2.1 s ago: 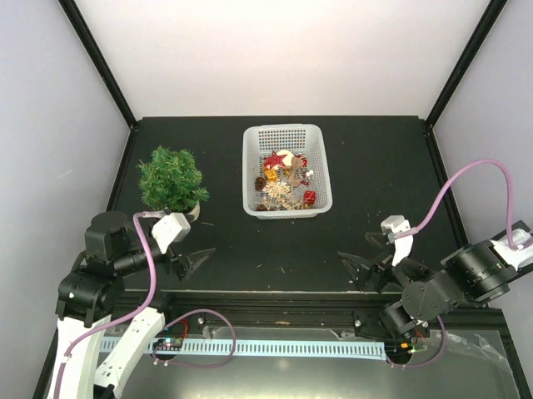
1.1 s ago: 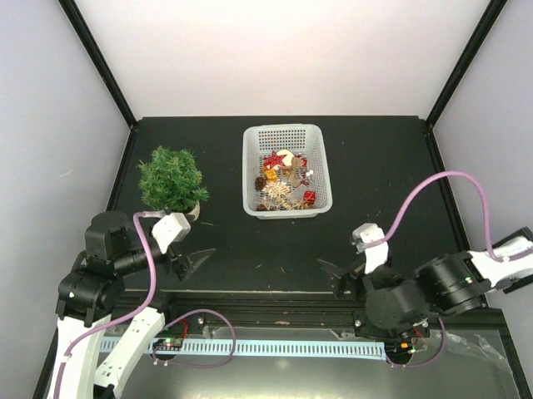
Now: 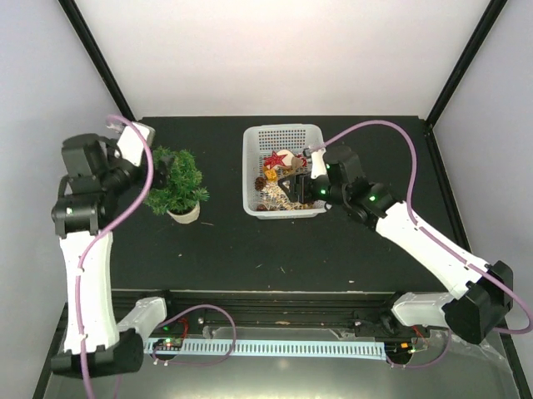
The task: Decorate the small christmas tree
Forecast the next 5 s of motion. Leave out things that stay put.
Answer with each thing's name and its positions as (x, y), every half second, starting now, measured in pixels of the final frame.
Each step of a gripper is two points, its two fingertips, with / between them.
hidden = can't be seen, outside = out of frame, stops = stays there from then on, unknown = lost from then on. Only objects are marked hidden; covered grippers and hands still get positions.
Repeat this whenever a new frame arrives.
small potted christmas tree: (174, 184) (174, 184) (174, 184) (174, 184) (174, 184) (178, 184) (200, 187) (227, 194) (244, 208) (251, 218) (250, 216)
robot's left gripper: (141, 144)/(174, 158) (150, 150)/(170, 161) (137, 157)/(153, 165) (144, 158)/(154, 163) (147, 164)/(153, 167) (156, 169)/(156, 169) (177, 172)/(177, 172) (212, 177)/(212, 177) (232, 189)/(232, 189) (236, 199)/(236, 199) (236, 200)/(236, 201)
robot's right gripper: (279, 183)/(298, 178) (289, 182)/(307, 179) (287, 182)/(305, 179) (286, 185)/(304, 182) (285, 185)/(303, 181) (285, 185)/(303, 181) (286, 185)/(304, 181) (281, 183)/(300, 183) (280, 183)/(298, 184) (286, 183)/(306, 184) (300, 181)/(321, 183)

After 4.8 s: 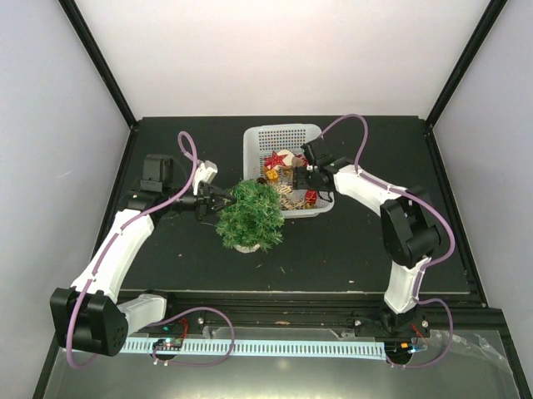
white plastic basket of ornaments: (287, 171) (292, 172) (297, 172) (309, 177) (317, 181) (319, 182) (319, 182) (328, 181) (353, 182) (352, 185) (346, 190)
string of white bulb lights: (297, 188) (304, 189) (309, 189) (321, 192) (329, 197) (331, 198) (331, 198) (340, 197) (366, 195) (362, 200) (353, 207)
robot's left gripper: (236, 200)/(236, 200) (234, 203)/(236, 206) (228, 202)/(232, 211) (218, 198)/(230, 224) (206, 197)/(222, 221) (194, 199)/(213, 221) (189, 201)/(209, 220) (184, 201)/(206, 220) (177, 203)/(199, 219) (171, 204)/(194, 218) (172, 211)/(193, 225)
robot's right gripper: (295, 181)/(315, 182) (307, 184)/(327, 185) (315, 184)/(336, 186) (333, 193)/(355, 196) (339, 201)/(361, 204) (289, 176)/(315, 175) (271, 182)/(296, 178) (280, 194)/(304, 192) (311, 197)/(334, 202) (308, 202)/(328, 215) (295, 199)/(315, 214)

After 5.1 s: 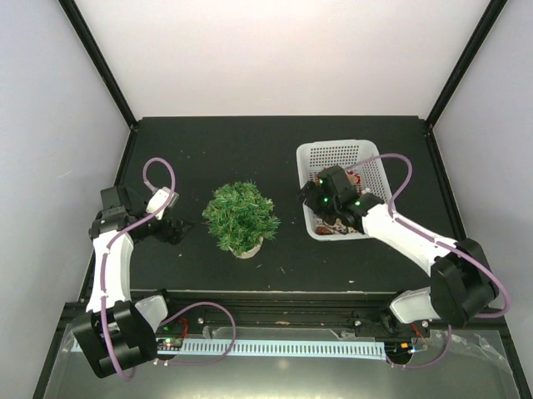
string of white bulb lights: (352, 208) (352, 208) (352, 208) (352, 208) (351, 207) (351, 204) (356, 186) (359, 170) (364, 151) (373, 142) (375, 139)
robot's left gripper: (171, 211)/(193, 225) (173, 209)/(193, 222) (175, 208)/(195, 222) (176, 211)/(195, 224) (177, 212)/(196, 226) (177, 213)/(196, 227) (176, 211)/(195, 226) (164, 194)/(187, 211) (153, 163)/(181, 185) (164, 159)/(190, 197) (182, 192)/(201, 242)
robot's right gripper: (298, 194)/(318, 209) (354, 186)/(373, 198) (356, 205)/(370, 213) (357, 208)/(367, 214) (358, 205)/(358, 205) (363, 188)/(363, 188) (368, 164)/(368, 164) (371, 132)/(371, 132) (382, 100)/(382, 100) (401, 86)/(401, 86) (437, 69)/(437, 69)

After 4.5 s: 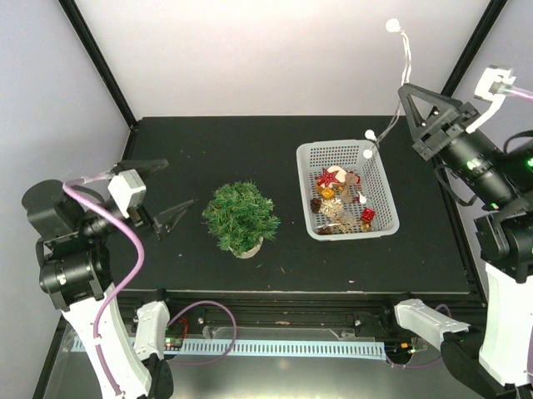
string of white bulb lights: (373, 141) (375, 139) (377, 136) (377, 125) (373, 118) (361, 122) (372, 130) (391, 131) (379, 121) (358, 118) (347, 116)
robot's left gripper: (166, 162)/(191, 201) (183, 195)/(202, 246) (192, 222)/(211, 276) (194, 221)/(211, 272) (194, 220)/(210, 267) (195, 220)/(211, 265) (196, 220)/(211, 263) (196, 220)/(211, 263) (195, 219)/(210, 262) (195, 155)/(207, 189) (265, 150)/(273, 183)
robot's right gripper: (403, 87)/(403, 87) (440, 65)/(440, 65) (442, 58)/(442, 58) (399, 42)/(399, 42) outside (366, 68)/(366, 68) (398, 50)/(398, 50) (427, 50)/(427, 50) (433, 26)/(433, 26) (381, 35)/(381, 35) (366, 20)/(366, 20)

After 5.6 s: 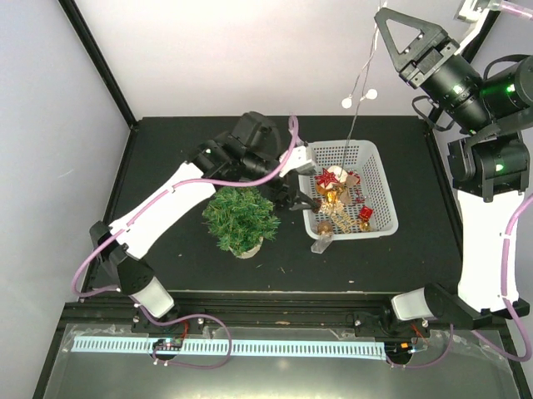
string of white bulb lights: (354, 115) (351, 116) (347, 115) (349, 128) (346, 144) (344, 159) (341, 163) (338, 172) (334, 184) stops
robot's left gripper: (315, 175)/(317, 207) (337, 182)/(339, 213) (339, 195)/(339, 195) (336, 176)/(336, 176) (344, 145)/(344, 145) (354, 136)/(354, 136) (353, 135)/(353, 135) (354, 128)/(354, 128) (344, 150)/(344, 150) (340, 154)/(340, 154) (342, 158)/(341, 158)
robot's right gripper: (381, 13)/(381, 13) (379, 13)/(379, 13) (375, 24)/(375, 24) (392, 56)/(392, 56) (369, 104)/(369, 104) (353, 135)/(368, 143) (360, 154)/(376, 162) (339, 182)/(358, 186) (351, 186)/(369, 190) (331, 212)/(345, 210) (316, 219)/(331, 213)

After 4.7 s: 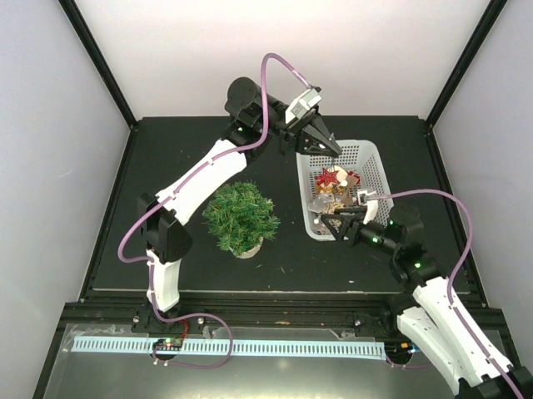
string of white bulb lights: (329, 183) (331, 185) (327, 190) (331, 196) (335, 198) (333, 196) (329, 192) (326, 189) (322, 187) (319, 184) (317, 177)
robot's left gripper: (339, 154)/(339, 154) (343, 159)/(342, 159) (345, 161)/(344, 162) (346, 164)/(344, 166) (347, 165)/(345, 166) (338, 152)/(336, 154) (334, 149)/(332, 150) (331, 147)/(330, 148) (332, 149)/(330, 150) stops
robot's right gripper: (321, 217)/(334, 211) (316, 218)/(330, 211) (301, 229)/(315, 221) (310, 206)/(327, 196) (318, 201)/(329, 195) (327, 200)/(338, 196) (327, 199)/(340, 195) (331, 188)/(339, 184) (329, 184)/(341, 179) (324, 187)/(341, 181) (321, 192)/(339, 189)

